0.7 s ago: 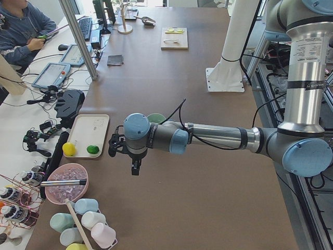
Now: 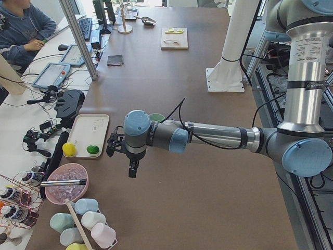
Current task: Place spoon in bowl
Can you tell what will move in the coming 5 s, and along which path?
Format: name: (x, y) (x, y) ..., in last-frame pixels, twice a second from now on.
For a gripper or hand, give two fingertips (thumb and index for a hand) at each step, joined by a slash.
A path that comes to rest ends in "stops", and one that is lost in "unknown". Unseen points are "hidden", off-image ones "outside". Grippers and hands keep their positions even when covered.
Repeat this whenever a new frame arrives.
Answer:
light green bowl: (156, 123) (156, 123) (156, 123) (156, 123) (156, 123) (156, 123) (156, 123) (156, 123) (154, 109) (156, 94) (164, 81)
left gripper: (132, 178)/(133, 174) (131, 177)/(133, 173) (131, 175)/(133, 171) (133, 156)/(135, 153) (136, 139)/(138, 136) (142, 134)/(143, 132) (146, 134)/(148, 132) (148, 134)/(150, 132) (148, 119)/(150, 117) (152, 103)/(154, 101) (163, 88)/(164, 87)
right gripper: outside outside outside outside (163, 14)/(164, 14) (164, 19)/(165, 18) (166, 23)/(167, 22) (166, 24)/(167, 23) (166, 26)/(167, 25) (166, 31)/(167, 30) (168, 37)/(168, 35)
hand on the left: (41, 41)/(45, 43) (48, 38)/(52, 39) (54, 35)/(58, 35) stops

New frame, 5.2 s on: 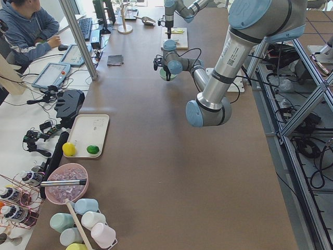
white spoon: (172, 41) (169, 41) (166, 42) hidden hidden hidden hidden (167, 72) stops
left gripper: (168, 81)/(169, 80) (172, 82)/(172, 80) (175, 82)/(175, 80) (167, 79)/(168, 77) (161, 90)/(160, 87) (154, 101)/(152, 98) (148, 112)/(145, 109) (149, 128)/(145, 125) (148, 134)/(143, 133) (147, 138)/(142, 137) (146, 142)/(140, 141)
right gripper: (169, 40)/(169, 38) (166, 42)/(166, 40) (164, 44)/(164, 42) (158, 46)/(159, 45) (158, 44)/(159, 42) (158, 41)/(158, 39) (158, 38)/(158, 36) (160, 19)/(161, 18) (161, 12)/(162, 11) (161, 9)/(162, 8) (161, 8)/(162, 7)

